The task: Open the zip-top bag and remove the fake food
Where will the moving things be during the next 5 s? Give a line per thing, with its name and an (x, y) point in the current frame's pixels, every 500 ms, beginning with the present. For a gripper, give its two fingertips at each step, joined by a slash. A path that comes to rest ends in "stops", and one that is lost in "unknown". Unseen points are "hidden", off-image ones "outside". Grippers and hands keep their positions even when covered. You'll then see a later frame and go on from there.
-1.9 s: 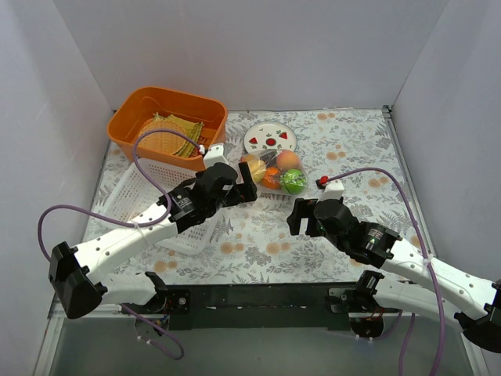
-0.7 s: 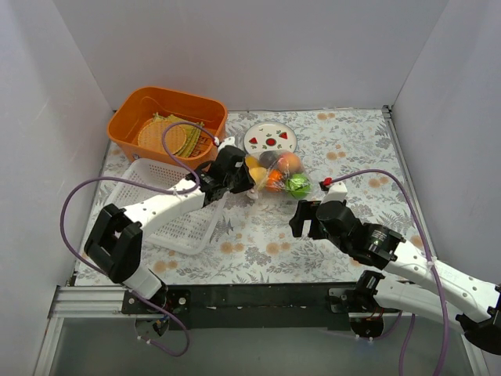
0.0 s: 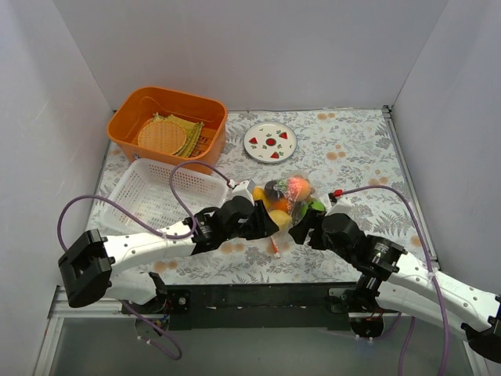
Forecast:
yellow-orange fake mango: (261, 197) (259, 199) (259, 200) (259, 200) (260, 202) (261, 204) (261, 205) (262, 207) (262, 210) stops
yellow fake lemon: (278, 219) (277, 221) (276, 222) (277, 222) (278, 224) (279, 224) (280, 225) (282, 226) (284, 226) stops
dark purple fake mangosteen: (274, 190) (273, 191) (273, 191) (273, 192) (273, 193) stops
robot's left gripper: (269, 228)/(277, 227) (264, 253)/(271, 252) (274, 257)/(280, 256) (279, 256)/(281, 256) (282, 257)/(283, 257) (283, 256)/(284, 255) (282, 255)/(284, 254) (281, 249)/(283, 249) (268, 232)/(269, 231) (246, 214)/(248, 213) (237, 202)/(239, 201)
robot's right gripper: (290, 230)/(308, 233) (280, 245)/(293, 250) (282, 244)/(288, 247) (282, 248)/(288, 250) (283, 250)/(284, 250) (284, 249)/(284, 249) (286, 251)/(286, 251) (288, 252)/(288, 252) (292, 254)/(292, 254) (296, 255)/(296, 255) (297, 252)/(297, 252)

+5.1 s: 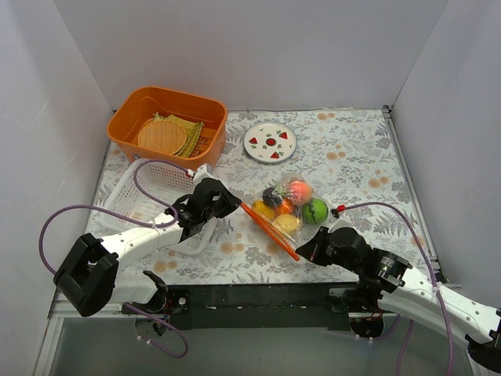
pink fake peach: (300, 193) (302, 195) (303, 195) (302, 195) (302, 195) (302, 192) (301, 193) hidden hidden (311, 197) (313, 203)
small green fake watermelon: (315, 211) (313, 210) (315, 210) (315, 210) (315, 209) (315, 208) (314, 209) hidden hidden (312, 231) hidden
robot's left gripper: (237, 201)/(239, 200) (239, 193)/(241, 192) (243, 195)/(245, 194) (243, 196)/(245, 195) (243, 196)/(245, 195) (239, 201)/(248, 198) (255, 216)/(260, 215) (256, 208)/(264, 205) (249, 205)/(265, 200) (254, 209)/(275, 204) (261, 210)/(277, 207)
robot's right gripper: (297, 251)/(297, 251) (293, 241)/(303, 241) (275, 234)/(287, 227) (280, 235)/(291, 228) (286, 227)/(286, 227) (281, 216)/(281, 216) (274, 214)/(274, 214) (270, 214)/(270, 214) (273, 215)/(273, 215) (273, 220)/(273, 220) (279, 222)/(279, 222)

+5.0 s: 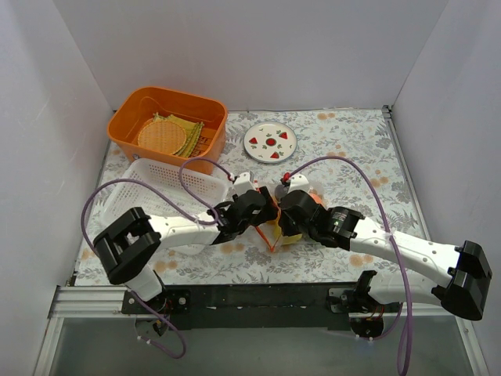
yellow-orange fake mango: (270, 214) (266, 221) (255, 217) (213, 203) hidden (194, 197) stops
dark purple fake mangosteen: (282, 193) (273, 201) (272, 208) (272, 211) (272, 211) (272, 211) (274, 211) hidden hidden hidden hidden
robot's left gripper: (261, 211)/(276, 207) (258, 221)/(273, 218) (248, 220)/(262, 216) (193, 198)/(207, 187) (183, 207)/(200, 193) (248, 220)/(263, 215) (265, 210)/(282, 205) (261, 213)/(282, 207) (264, 215)/(280, 210) (255, 216)/(271, 212) (212, 201)/(227, 191)

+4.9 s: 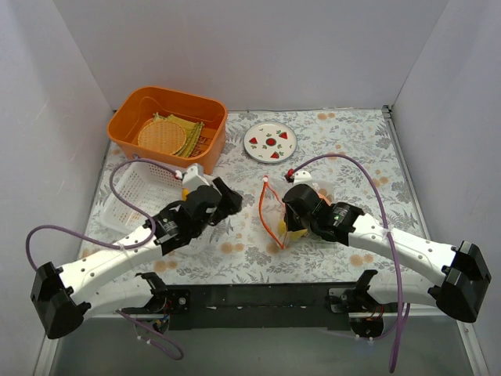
clear zip-top bag with orange zipper: (295, 212) (295, 212) (296, 213) (297, 216) (298, 219) (299, 222) (300, 221) (298, 221) (291, 221) (283, 221) (280, 221)
yellow fake lemon: (293, 228) (294, 228) (294, 229) (296, 232) (299, 236) (304, 240) (304, 234) (302, 233) (295, 231) hidden hidden
fake orange: hidden hidden hidden (294, 210) (295, 212) (296, 215) (294, 213) (294, 211) (287, 213) (275, 214) (271, 213)
pink fake peach: (319, 203) (319, 203) hidden hidden hidden (315, 208) (315, 208) (315, 207) (307, 208) (295, 209) (290, 207)
small green fake watermelon: hidden (318, 227) (318, 228) (318, 228) hidden hidden hidden hidden (315, 226) (311, 222) (308, 219)
tan fake longan bunch: (324, 197) (324, 197) (324, 197) (324, 197) hidden (313, 196) (312, 195) (312, 195) (306, 196) (293, 195) (287, 193)
robot's left gripper: (223, 205)/(239, 197) (177, 216)/(191, 199) (199, 207)/(216, 194) (273, 220)/(287, 216) (281, 229)/(300, 224) (289, 241)/(307, 238) (288, 242)/(309, 240) (287, 238)/(309, 237) (281, 237)/(300, 236) (264, 238)/(285, 236) (258, 236)/(281, 238)
robot's right gripper: (285, 218)/(285, 218) (285, 217)/(285, 217) (285, 218)/(285, 218) (289, 221)/(289, 221) (298, 229)/(300, 229) (305, 224)/(312, 224) (315, 231)/(315, 231) (312, 237)/(312, 237) (312, 234)/(312, 234) stops

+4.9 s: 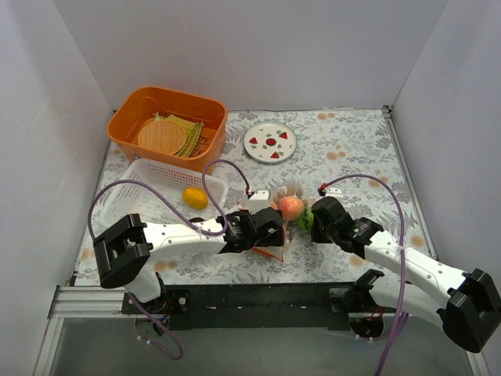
yellow fake lemon: hidden (273, 241) (271, 242) (271, 241) (270, 241) (263, 242) (233, 230) (199, 220) (168, 229) (167, 217) (168, 219)
robot's left gripper: (259, 235)/(281, 236) (256, 237)/(282, 239) (253, 234)/(280, 234) (259, 233)/(282, 231) (259, 236)/(280, 233) (251, 239)/(272, 235) (223, 230)/(244, 222) (170, 203)/(186, 187) (172, 204)/(190, 185) (232, 227)/(245, 219) (251, 236)/(264, 230)
robot's right gripper: (312, 232)/(312, 232) (313, 229)/(313, 229) (315, 228)/(315, 228) (312, 227)/(312, 227) (306, 229)/(306, 229) (308, 229)/(308, 229) (308, 227)/(308, 227) (308, 227)/(308, 227) (303, 219)/(310, 219) (293, 209)/(300, 208) (269, 197)/(276, 195)

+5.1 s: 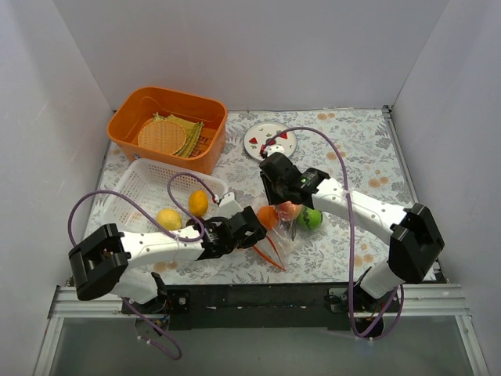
pink fake peach: (289, 209) (288, 210) (289, 212) (289, 214) (287, 221) (283, 238) stops
robot's left gripper: (253, 235)/(265, 230) (251, 238)/(256, 237) (254, 234)/(268, 232) (243, 232)/(267, 231) (242, 229)/(267, 230) (252, 223)/(271, 224) (264, 233)/(277, 233) (266, 243)/(272, 242) (260, 249)/(264, 248) (265, 244)/(279, 243) (268, 244)/(285, 243)
robot's right gripper: (270, 196)/(277, 194) (271, 201)/(275, 200) (267, 209)/(269, 208) (269, 211)/(271, 211) (263, 218)/(264, 217) (264, 214)/(267, 213) (288, 218)/(289, 218) (298, 228)/(298, 228) (295, 229)/(296, 229) (297, 229)/(297, 229) (298, 234)/(298, 234)

